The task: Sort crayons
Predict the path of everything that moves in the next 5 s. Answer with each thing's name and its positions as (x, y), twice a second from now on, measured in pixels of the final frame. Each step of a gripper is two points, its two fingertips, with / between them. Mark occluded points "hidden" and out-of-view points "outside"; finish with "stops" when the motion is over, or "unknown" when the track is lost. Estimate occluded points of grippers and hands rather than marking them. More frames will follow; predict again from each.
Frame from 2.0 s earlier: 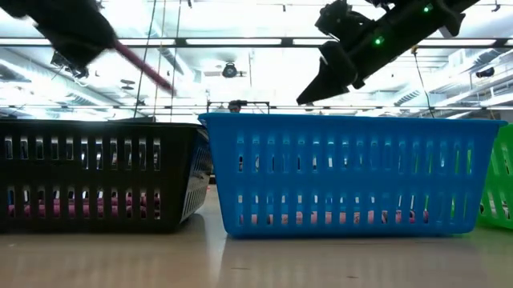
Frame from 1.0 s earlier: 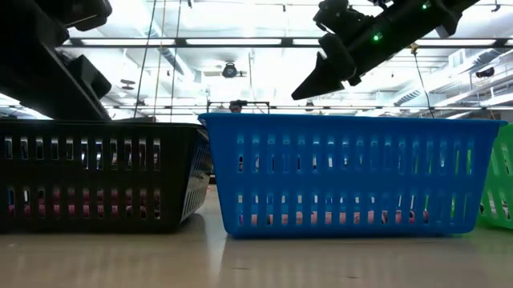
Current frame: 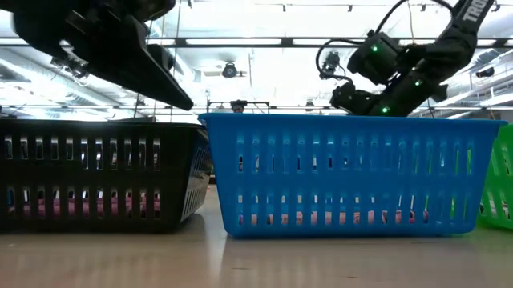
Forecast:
robot's left gripper: (192, 106)/(184, 102) (204, 108)/(197, 106) (207, 115)/(201, 116) (208, 115)/(203, 117) (209, 114)/(204, 116) (209, 114)/(204, 115) (217, 114)/(213, 116) (229, 111)/(229, 112) (229, 111)/(229, 112) (227, 114)/(226, 115) (219, 122)/(217, 124)
robot's right gripper: (322, 165)/(325, 164) (318, 192)/(321, 190) (325, 189)/(326, 189) (325, 189)/(326, 189) (324, 189)/(325, 188) (323, 188)/(324, 188) (324, 164)/(324, 164) (316, 173)/(317, 173) (280, 180)/(283, 178) (276, 195)/(279, 193) (278, 191)/(278, 190)

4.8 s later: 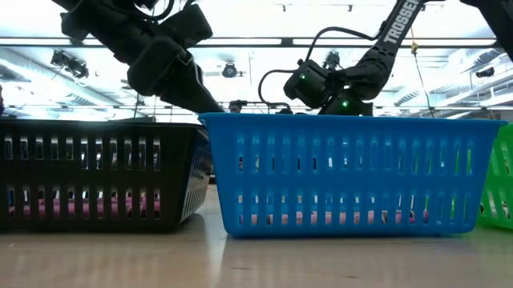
gray crayon: hidden hidden hidden hidden hidden hidden (198, 79) (163, 79) (125, 104) (169, 88) (196, 75)
robot's left gripper: (225, 117)/(224, 118) (212, 137)/(210, 140) (217, 132)/(217, 134) (225, 124)/(227, 124) (232, 119)/(234, 117) (232, 119)/(232, 119) (199, 103)/(197, 101) (116, 83)/(110, 75) (95, 106)/(88, 99) (112, 104)/(106, 97) (172, 79)/(169, 73)
robot's right gripper: (279, 197)/(279, 196) (279, 176)/(279, 175) (265, 145)/(265, 145) (249, 121)/(249, 121) (246, 116)/(246, 116) (241, 109)/(241, 110) (264, 103)/(266, 105) (268, 106)/(270, 108) (268, 106)/(270, 107) (289, 114)/(290, 115) (308, 122)/(309, 122)

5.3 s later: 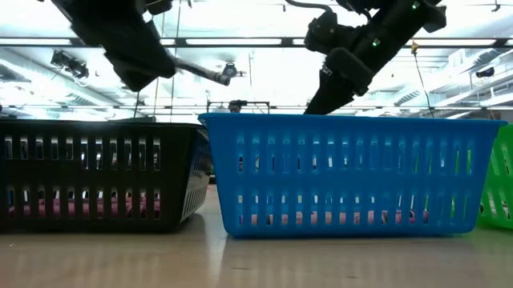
gray crayon: (197, 70) (54, 55) hidden hidden hidden hidden hidden hidden hidden hidden hidden
robot's left gripper: (168, 73)/(165, 66) outside outside outside (94, 116)/(77, 114) (170, 112)/(165, 113) (181, 111)/(177, 113) (181, 111)/(177, 112) (181, 111)/(176, 113) (179, 113)/(175, 114) (186, 107)/(182, 107)
robot's right gripper: (303, 121)/(304, 121) (299, 118)/(300, 117) (294, 114)/(296, 114) (294, 119)/(295, 118) (312, 157)/(314, 156) (362, 177)/(364, 175) (404, 180)/(404, 178) (403, 187)/(402, 186) (401, 190)/(399, 189) (395, 187)/(395, 187) (378, 166)/(378, 166)

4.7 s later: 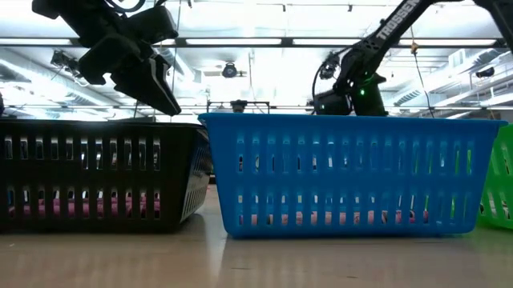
light pink crayon: hidden hidden (314, 118) (301, 63) (319, 108) hidden hidden hidden hidden hidden hidden
robot's left gripper: (179, 113)/(175, 114) (197, 103)/(193, 103) (207, 101)/(204, 101) (202, 107)/(200, 106) (200, 109)/(198, 107) (199, 110)/(197, 108) (198, 111)/(196, 110) (196, 113)/(193, 112) (194, 115)/(191, 115) stops
robot's right gripper: (391, 180)/(390, 180) (360, 159)/(360, 159) (331, 136)/(331, 136) (311, 73)/(310, 74) (348, 128)/(347, 129) (378, 159)/(370, 164) (319, 123)/(314, 127) (302, 172)/(300, 170) (299, 185)/(299, 184) (311, 175)/(312, 174) (321, 184)/(322, 183)

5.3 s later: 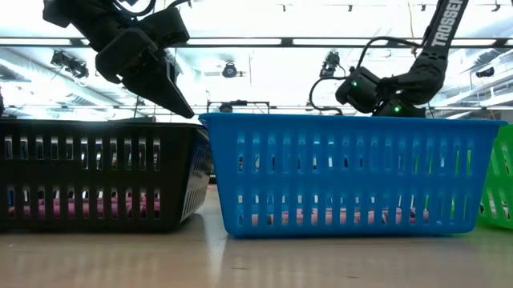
magenta crayon: hidden hidden hidden (265, 112) (262, 94) (215, 80) (139, 79) (79, 94) hidden hidden hidden
robot's left gripper: (193, 116)/(190, 116) (191, 117)/(189, 117) (191, 118)/(188, 118) (197, 112)/(195, 111) (178, 117)/(172, 118) (165, 85)/(160, 84) (157, 67)/(152, 62) (151, 65)/(146, 59) stops
robot's right gripper: (326, 193)/(328, 192) (325, 192)/(325, 192) (312, 173)/(312, 173) (273, 124)/(273, 125) (262, 93)/(262, 94) (239, 62)/(239, 62) (149, 75)/(150, 76) (110, 110)/(111, 111) (104, 106)/(115, 115) (199, 95)/(203, 97) (283, 136)/(285, 135)

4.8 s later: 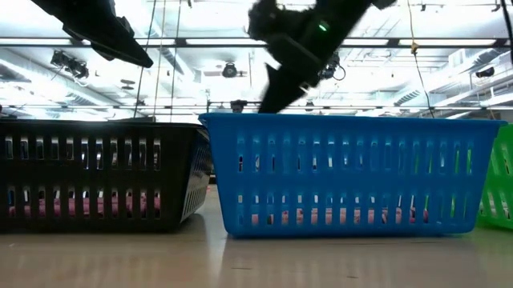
robot's left gripper: (151, 65)/(146, 58) (173, 82)/(171, 79) (229, 133)/(230, 133) (268, 163)/(271, 164) (275, 185)/(279, 187) (276, 180)/(278, 185) (274, 188)/(276, 192) (274, 186)/(276, 192) (279, 188)/(281, 193) (275, 192)/(276, 194) (272, 195)/(272, 196)
robot's right gripper: (258, 124)/(261, 123) (306, 153)/(309, 152) (322, 149)/(324, 149) (306, 129)/(309, 130) (306, 125)/(309, 126) (305, 124)/(308, 125) (303, 122)/(306, 123) (303, 122)/(306, 123) (302, 121)/(305, 122) stops

